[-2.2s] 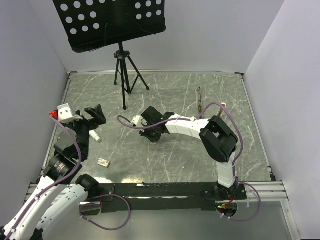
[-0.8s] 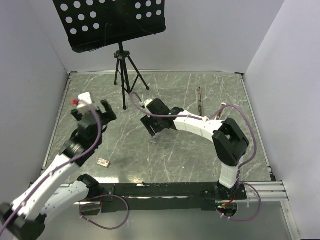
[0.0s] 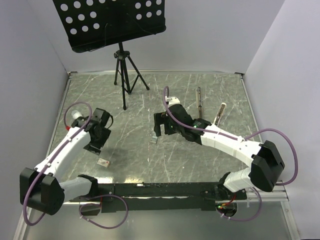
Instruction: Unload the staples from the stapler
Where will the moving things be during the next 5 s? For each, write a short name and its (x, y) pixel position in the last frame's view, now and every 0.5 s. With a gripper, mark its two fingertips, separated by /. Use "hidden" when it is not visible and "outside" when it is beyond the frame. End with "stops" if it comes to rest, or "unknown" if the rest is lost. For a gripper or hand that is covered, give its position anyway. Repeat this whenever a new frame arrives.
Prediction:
small white staple box: (103, 163) (103, 163) (103, 163) (103, 163) (103, 163) (103, 163) (103, 163) (103, 164) (104, 164) (110, 153) (115, 147)
robot's left gripper: (99, 151)/(106, 139) (99, 164)/(104, 149) (102, 169)/(107, 154) (104, 168)/(107, 158) (104, 167)/(106, 160) (103, 168)/(106, 157) (104, 168)/(106, 160) (102, 171)/(105, 161) (104, 168)/(105, 162) (110, 156)/(112, 151) (118, 150)/(122, 140)

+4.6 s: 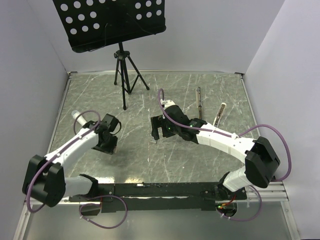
small gray tray of staples: (154, 140) (154, 140) (154, 140) (154, 140) (154, 140) (154, 140) (149, 141) (143, 141) hidden hidden hidden
robot's left gripper: (112, 152)/(115, 146) (117, 148)/(121, 139) (119, 138)/(119, 138) (119, 146)/(119, 146) (116, 141)/(116, 141) (98, 129)/(106, 122) (100, 132)/(109, 125) (100, 134)/(109, 127) (100, 141)/(105, 135) (102, 146)/(106, 141) (104, 147)/(107, 143)
robot's right gripper: (152, 134)/(167, 129) (153, 134)/(167, 129) (152, 135)/(166, 135) (150, 137)/(164, 138) (150, 136)/(164, 137) (150, 139)/(162, 140) (144, 140)/(156, 138) (134, 142)/(144, 137) (138, 144)/(147, 137) (139, 144)/(147, 138) (141, 144)/(146, 139)

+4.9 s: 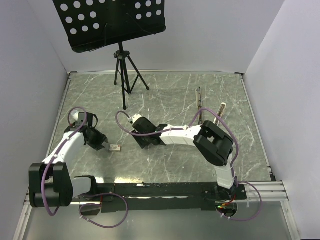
robot's right gripper: (140, 144)/(146, 139) (137, 146)/(140, 142) (130, 153)/(133, 149) (126, 151)/(129, 147) (128, 152)/(131, 148) (127, 152)/(130, 148) (126, 154)/(128, 150) stops

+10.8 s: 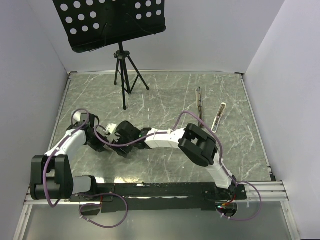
small white staple box: (110, 146) (110, 146) (110, 146) (110, 146) (111, 146) (112, 144) (113, 142) (114, 141) (116, 141) (117, 140) (119, 140)
small gray tray of staples: hidden (118, 149) (118, 149) (118, 149) (118, 148) (120, 145) (122, 143) (122, 142) (123, 141) stops
robot's left gripper: (106, 149)/(109, 146) (102, 145)/(105, 141) (100, 146)/(101, 144) (102, 146)/(102, 145) (104, 143)/(104, 143) (105, 144)/(105, 144) (106, 142)/(106, 142) (107, 141)/(107, 141) (108, 141)/(108, 141) (109, 141)/(109, 141) (113, 141)/(113, 141)
robot's right gripper: (119, 154)/(124, 145) (125, 155)/(130, 145) (125, 153)/(132, 143) (124, 151)/(131, 141) (122, 149)/(129, 139) (125, 146)/(132, 136) (127, 143)/(135, 134) (128, 141)/(136, 133) (127, 137)/(135, 130) (127, 137)/(136, 132) (125, 137)/(134, 133)

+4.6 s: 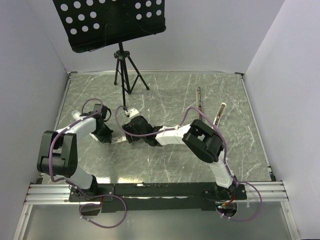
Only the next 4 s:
robot's left gripper: (110, 141)/(110, 141) (113, 141)/(113, 141) (114, 143)/(114, 143) (103, 123)/(105, 121) (76, 124)/(90, 114) (71, 127)/(85, 116) (70, 128)/(84, 116) (72, 128)/(87, 117) (73, 128)/(88, 117)
robot's right gripper: (127, 137)/(135, 132) (124, 137)/(134, 133) (129, 138)/(139, 134) (126, 142)/(139, 138) (116, 144)/(131, 138) (116, 143)/(129, 137) (118, 142)/(127, 138) (119, 142)/(127, 138) (138, 140)/(146, 136)

